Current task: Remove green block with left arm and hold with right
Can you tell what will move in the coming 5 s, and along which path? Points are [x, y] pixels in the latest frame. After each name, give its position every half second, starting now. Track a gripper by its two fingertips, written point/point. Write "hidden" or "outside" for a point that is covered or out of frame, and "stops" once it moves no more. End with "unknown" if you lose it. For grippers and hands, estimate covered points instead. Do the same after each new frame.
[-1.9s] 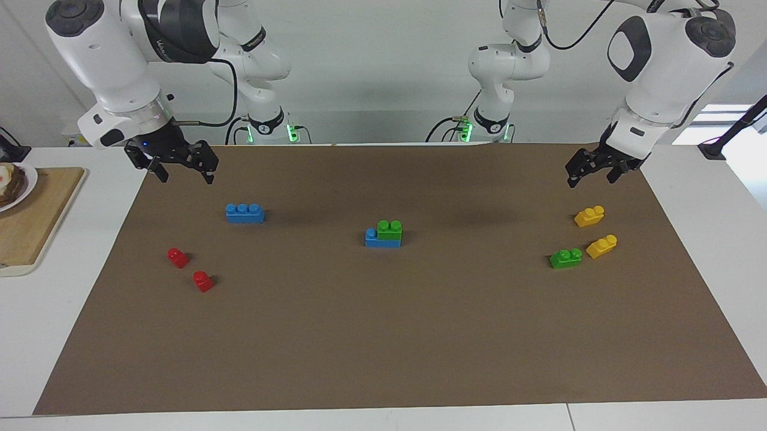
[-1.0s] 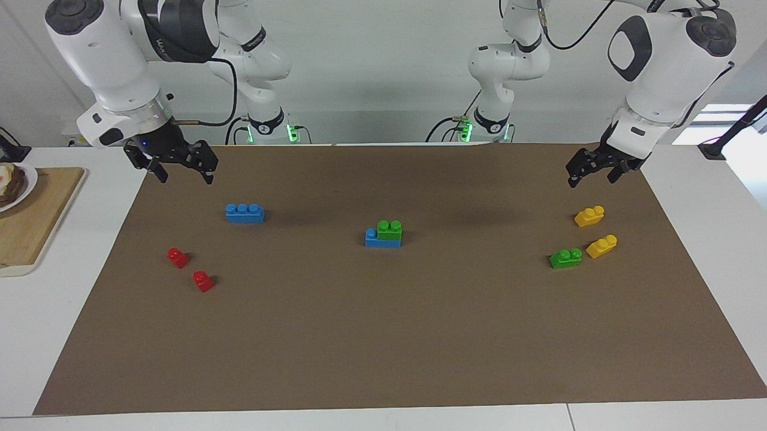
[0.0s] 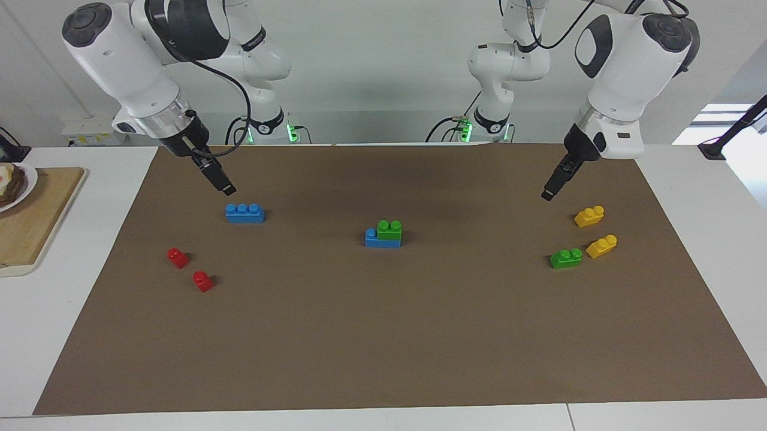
robot's left gripper: [549, 197]/[566, 175] [518, 197]/[525, 169] [486, 217]/[484, 186] [451, 237]/[447, 207] [430, 244]/[425, 214] [417, 246]/[412, 217] [410, 244]/[404, 216] [405, 246]/[398, 219] [401, 244]/[395, 216] [398, 242]/[393, 215] [396, 241]/[391, 214]
robot's right gripper: [214, 168]/[231, 192] [268, 170]/[273, 200] [302, 181]/[299, 213] [326, 193]/[322, 224] [340, 200]/[338, 229] [346, 206]/[345, 235] [353, 210]/[353, 237] [357, 218]/[358, 245] [365, 225]/[365, 251] [370, 225]/[370, 251] [374, 226]/[374, 251]

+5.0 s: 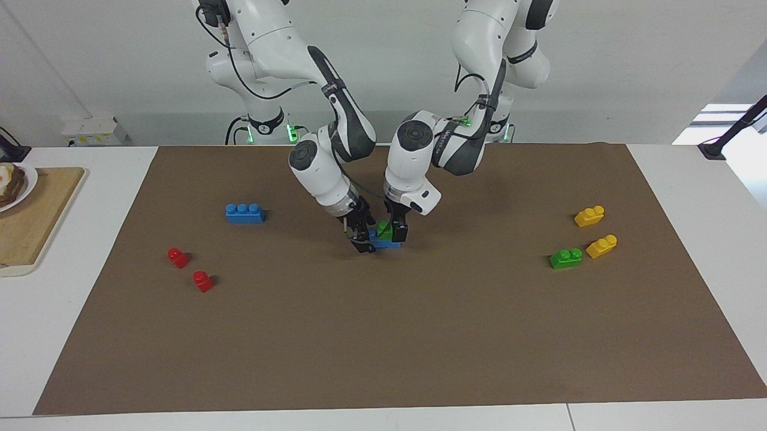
green block: [389, 230] [389, 230] [389, 231] [391, 231] [393, 230] [408, 221] [454, 191] [511, 171] [556, 187] [555, 215] [550, 220]
long blue block: [383, 239] [385, 239] [385, 241] [385, 241] [385, 242] [385, 242] [380, 243] [325, 252] [266, 256] [258, 251] [253, 252]
robot's left gripper: [396, 241]/[391, 214] [395, 241]/[390, 214] [395, 240]/[391, 219] [395, 239]/[392, 226] [400, 236]/[397, 225] [413, 229]/[412, 219] [461, 197]/[463, 187] [517, 175]/[523, 168] [555, 192]/[564, 188] [553, 218]/[564, 216] [549, 224]/[558, 221]
robot's right gripper: [374, 226]/[374, 251] [376, 236]/[376, 246] [377, 238]/[377, 247] [377, 238]/[377, 247] [377, 239]/[377, 249] [377, 240]/[377, 249] [373, 240]/[374, 250] [317, 251]/[317, 263] [260, 253]/[258, 265] [251, 249]/[250, 260] [248, 252]/[247, 263]

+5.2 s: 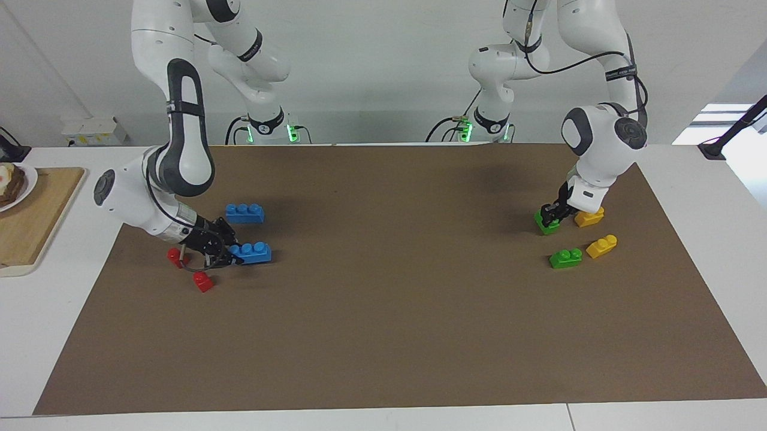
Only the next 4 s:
robot's left gripper: [546, 225]/[556, 222] [544, 225]/[553, 223] [539, 226]/[557, 222] [548, 216]/[576, 211] [566, 199]/[597, 194] [585, 186]/[619, 181] [588, 194]/[622, 189] [586, 185]/[620, 178] [582, 183]/[617, 178]
robot's right gripper: [244, 252]/[243, 262] [240, 252]/[238, 263] [241, 254]/[239, 264] [242, 254]/[241, 265] [242, 251]/[240, 267] [236, 227]/[233, 257] [212, 216]/[212, 244] [182, 197]/[210, 210] [168, 182]/[206, 186]

